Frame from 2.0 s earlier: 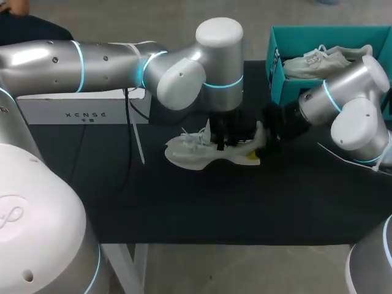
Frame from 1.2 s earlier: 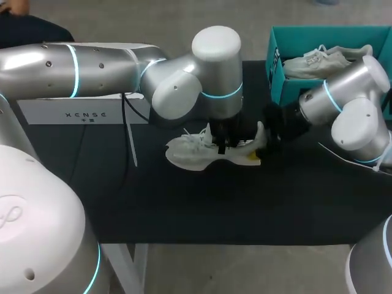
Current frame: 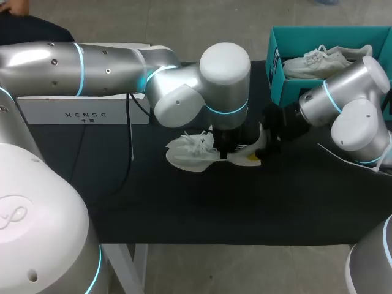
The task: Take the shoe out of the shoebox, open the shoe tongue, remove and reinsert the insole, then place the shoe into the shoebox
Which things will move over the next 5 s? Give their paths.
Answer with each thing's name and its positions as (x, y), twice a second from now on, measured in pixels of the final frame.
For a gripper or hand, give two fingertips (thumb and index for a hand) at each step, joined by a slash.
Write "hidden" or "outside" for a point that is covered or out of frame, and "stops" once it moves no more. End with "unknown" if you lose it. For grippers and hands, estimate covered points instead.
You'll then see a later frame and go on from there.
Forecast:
blue and black insole: (216, 149) (216, 149) (216, 148) (216, 147) (216, 146) (216, 145) (217, 143) (218, 142) (220, 139) (224, 134) (228, 130)
left gripper: (227, 154)/(227, 146) (227, 154)/(227, 146) (227, 149)/(227, 145) (227, 149)/(228, 145) (227, 148)/(228, 145) (227, 147)/(228, 144) (226, 144)/(228, 141) (225, 142)/(227, 139) (226, 137)/(229, 135) (231, 129)/(234, 126) (236, 121)/(240, 118)
human hand: (5, 7)/(1, 12) (5, 7)/(1, 12) (5, 7)/(1, 12) (5, 7)/(1, 12) (5, 7)/(1, 12) (5, 7)/(1, 12) (5, 7)/(1, 12) (5, 7)/(1, 12) (4, 11)/(1, 16) (3, 21)/(1, 26) (1, 30)/(2, 37)

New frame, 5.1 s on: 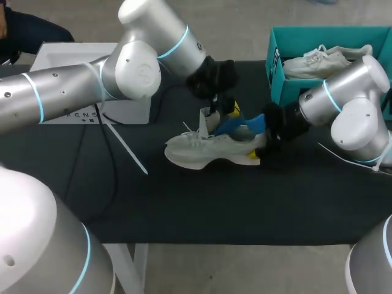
blue and black insole: (229, 129) (230, 116) (236, 103) (239, 98) (255, 94) (276, 95) (270, 109) (256, 124) (247, 131) stops
left gripper: (237, 119)/(241, 116) (229, 109)/(233, 106) (235, 96)/(238, 93) (239, 92)/(242, 89) (252, 89)/(255, 85) (269, 91)/(271, 85) (261, 104)/(262, 97) (245, 119)/(246, 110) (236, 126)/(237, 118) (234, 129)/(235, 121) (234, 129)/(235, 121)
human hand: (1, 32)/(2, 39) (1, 43)/(1, 51) (1, 45)/(1, 53) (1, 45)/(1, 53) (1, 45)/(1, 53) (1, 45)/(1, 53) (4, 49)/(2, 56) (10, 55)/(5, 62) (14, 60)/(7, 64) stops

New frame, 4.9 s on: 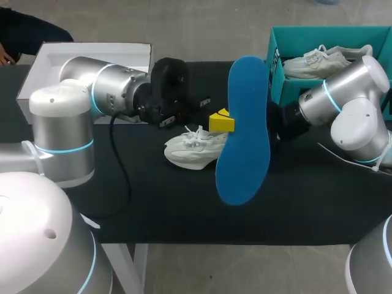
right gripper: (246, 156)/(248, 137) (245, 159)/(247, 133) (247, 157)/(247, 126) (253, 151)/(251, 121) (257, 144)/(254, 116) (255, 140)/(253, 114) (253, 137)/(251, 112) (248, 134)/(246, 110) (238, 132)/(237, 110) (232, 137)/(232, 117) (235, 144)/(235, 134)
human hand: (14, 61)/(7, 64) (14, 61)/(7, 64) (14, 61)/(7, 64) (14, 61)/(7, 64) (14, 61)/(7, 64) (14, 61)/(7, 64) (13, 61)/(9, 64) (19, 54)/(27, 58) (60, 41)/(70, 41) stops

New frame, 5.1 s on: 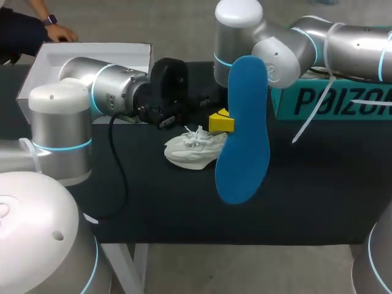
white sneaker: (214, 143) (215, 136) (217, 128) (219, 125) (224, 126) (222, 128) stops
right gripper: (236, 145)/(236, 137) (234, 137)/(235, 131) (233, 129)/(234, 124) (232, 124)/(235, 121) (234, 123)/(237, 122) (233, 128)/(237, 127) (230, 130)/(239, 132) (225, 116)/(243, 123) (222, 111)/(245, 121) (223, 95)/(245, 112) (240, 65)/(253, 94)

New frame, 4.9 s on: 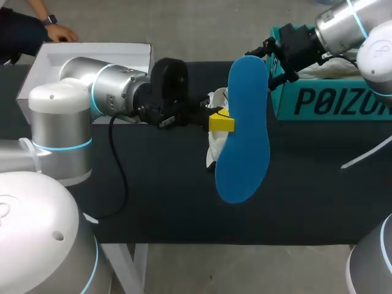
blue and black insole: (244, 132) (244, 132) (244, 132) (244, 132) (243, 129) (242, 119) (246, 119) (249, 124) (253, 129) (244, 110) (242, 101)
left gripper: (234, 129)/(235, 121) (234, 129)/(235, 121) (234, 129)/(235, 121) (234, 129)/(235, 121) (232, 129)/(233, 122) (230, 121)/(231, 114) (234, 121)/(236, 116) (237, 125)/(240, 121) (240, 129)/(244, 126) (234, 115)/(237, 112) (234, 107)/(237, 105)
right gripper: (233, 70)/(250, 98) (265, 47)/(267, 77) (268, 51)/(267, 82) (268, 51)/(267, 82) (268, 50)/(268, 80) (269, 50)/(268, 80) (268, 50)/(268, 80) (268, 50)/(268, 80) (268, 50)/(268, 80) (265, 52)/(264, 83) (262, 60)/(262, 85)
human hand: (58, 42)/(70, 42) (58, 42)/(70, 42) (58, 42)/(70, 42) (58, 42)/(70, 42) (58, 42)/(70, 42) (58, 42)/(70, 42) (58, 42)/(70, 42) outside outside (1, 54)/(3, 60) (1, 54)/(3, 60)

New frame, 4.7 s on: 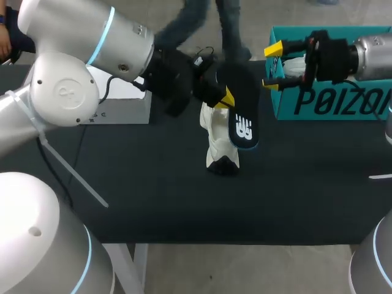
blue and black insole: (240, 103) (244, 100) (247, 97) (250, 97) (250, 100) (248, 105) (246, 111) (242, 112) (240, 111) (240, 110) (242, 108)
left gripper: (231, 109)/(235, 107) (235, 106)/(239, 103) (240, 102)/(243, 100) (237, 106)/(248, 98) (222, 104)/(247, 89) (203, 91)/(241, 71) (209, 76)/(250, 64) (209, 68)/(251, 60) (210, 66)/(253, 59) (213, 65)/(256, 59) (220, 63)/(262, 54)
right gripper: (264, 53)/(263, 84) (261, 64)/(261, 85) (257, 74)/(259, 87) (256, 80)/(258, 87) (255, 85)/(256, 89) (253, 91)/(255, 95) (250, 96)/(251, 100) (246, 98)/(247, 102) (245, 97)/(246, 101) (244, 96)/(246, 100) (246, 94)/(248, 98)
human hand: (1, 54)/(3, 60) (1, 54)/(3, 60) (1, 54)/(3, 60) (1, 30)/(5, 36) (1, 30)/(5, 35) (1, 58)/(4, 62) stops

